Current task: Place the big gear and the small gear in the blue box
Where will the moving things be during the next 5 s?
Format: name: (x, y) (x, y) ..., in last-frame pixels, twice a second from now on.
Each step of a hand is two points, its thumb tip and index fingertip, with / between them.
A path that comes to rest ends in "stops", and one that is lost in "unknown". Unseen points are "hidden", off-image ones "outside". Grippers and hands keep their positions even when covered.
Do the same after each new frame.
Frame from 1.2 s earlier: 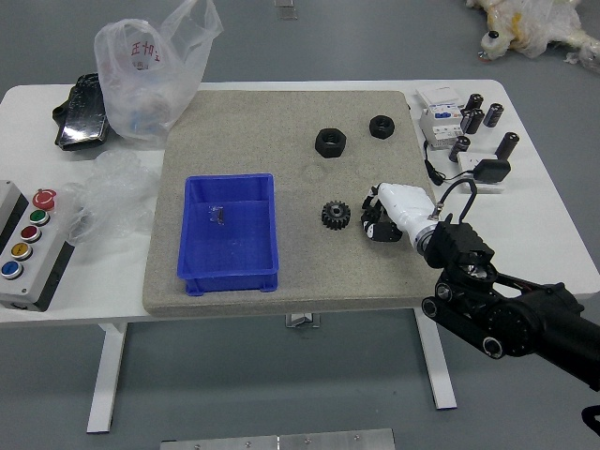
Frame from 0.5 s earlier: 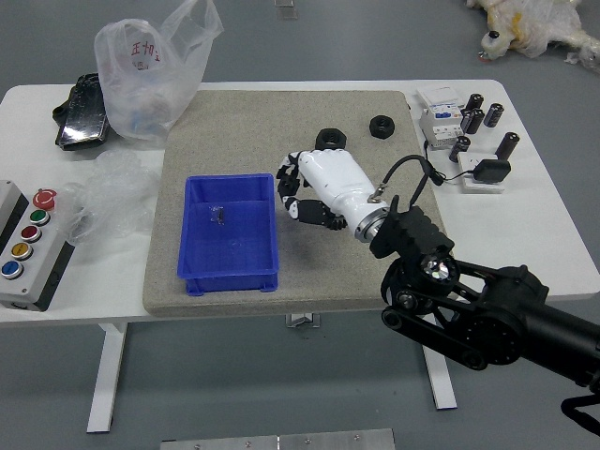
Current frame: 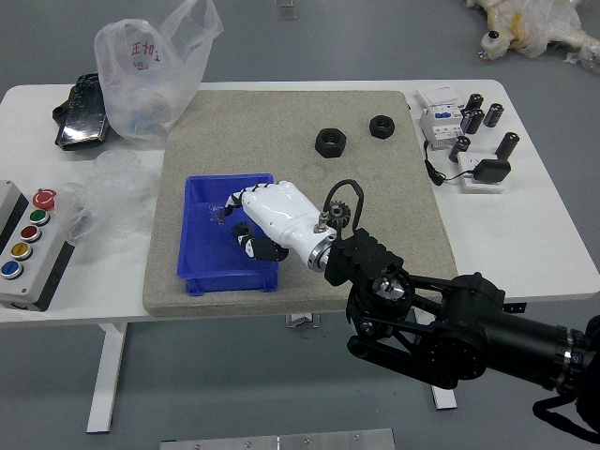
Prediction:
small black gear: (243, 232) (261, 271) stops
big black gear: (336, 215) (336, 215) (336, 215) (336, 215) (340, 202) (264, 214) (221, 236) (203, 233) (200, 230) stops
right robot hand: (240, 239)/(226, 212) (268, 200)/(262, 133) (324, 225)/(334, 162) (315, 246)/(328, 194) (330, 220)/(337, 184) (259, 234)/(255, 197) (235, 246)/(222, 195) (258, 202)/(257, 145) (384, 167)/(375, 137) (511, 138)/(485, 133) (579, 128)/(543, 121)

